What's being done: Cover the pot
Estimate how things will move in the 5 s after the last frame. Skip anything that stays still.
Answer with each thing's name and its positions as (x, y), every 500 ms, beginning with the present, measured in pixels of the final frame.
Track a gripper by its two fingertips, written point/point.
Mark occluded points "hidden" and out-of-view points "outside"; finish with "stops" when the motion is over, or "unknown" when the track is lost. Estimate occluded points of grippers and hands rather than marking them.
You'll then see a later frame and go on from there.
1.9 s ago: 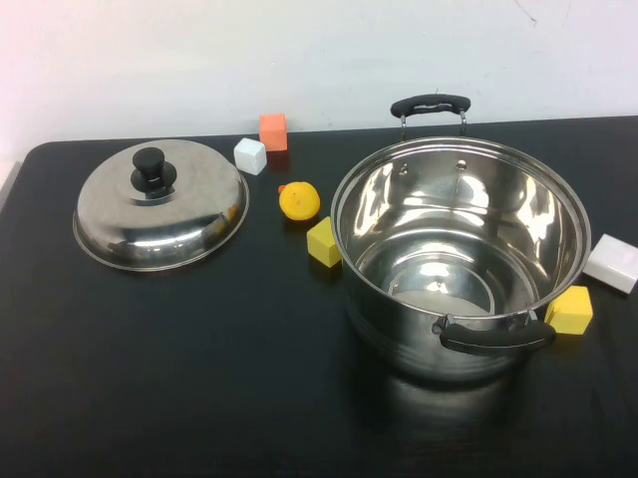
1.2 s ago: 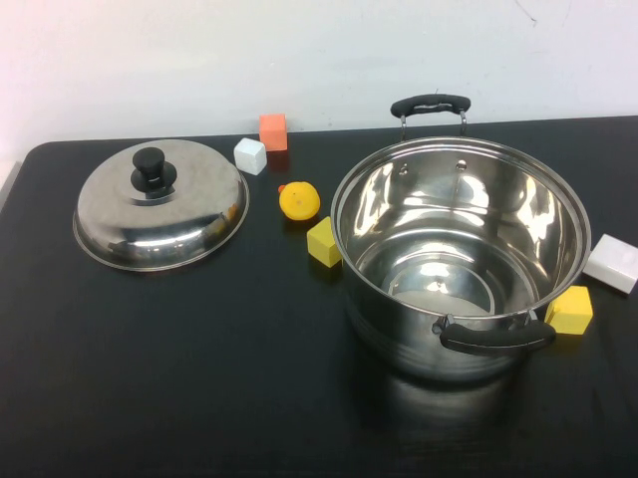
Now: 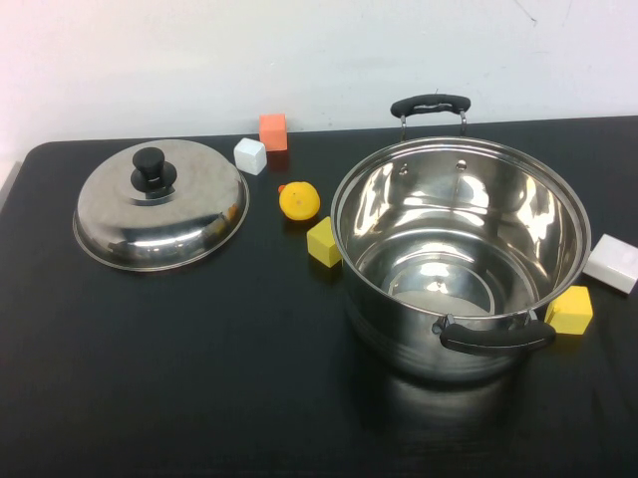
robot's left gripper: outside outside outside outside outside outside outside (95, 103)/(151, 101) (166, 137)/(214, 141) (153, 138)/(193, 138) (147, 161)/(184, 160)

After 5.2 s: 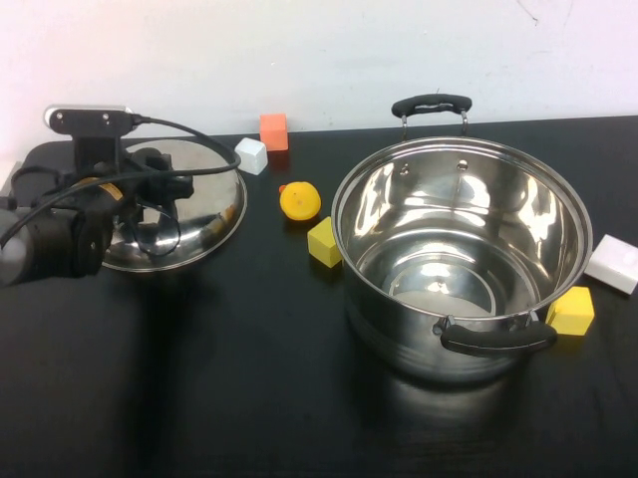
steel pot lid with black knob: (159, 205) (246, 175) (340, 153) (442, 171) (466, 211) (469, 214) (471, 216) (468, 218) (459, 225) stops
robot's left gripper: (152, 158)/(179, 158) (114, 87)/(145, 84) (352, 93)/(389, 105) (462, 100)/(500, 116) (477, 149)/(513, 166) (480, 150)/(516, 166) (479, 155)/(514, 171) (476, 158)/(511, 173) (469, 166)/(504, 181) (462, 165)/(509, 186) (400, 84)/(440, 107)

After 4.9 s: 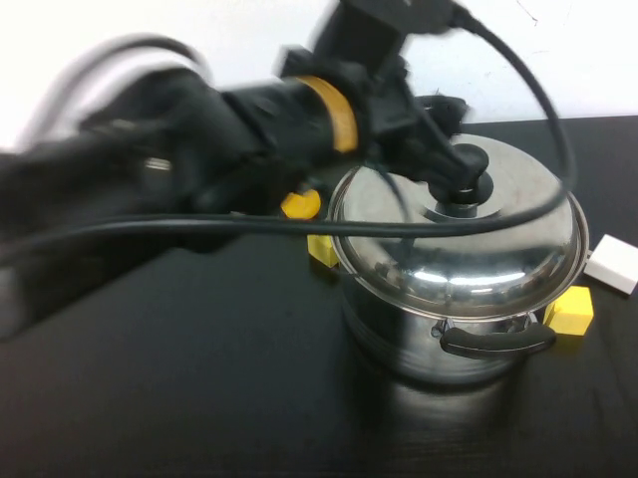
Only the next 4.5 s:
robot's left gripper: (427, 93)/(479, 121) (223, 30)/(224, 30) outside (37, 374)/(37, 374) (26, 308)/(26, 308) outside (23, 476)/(23, 476) outside outside outside

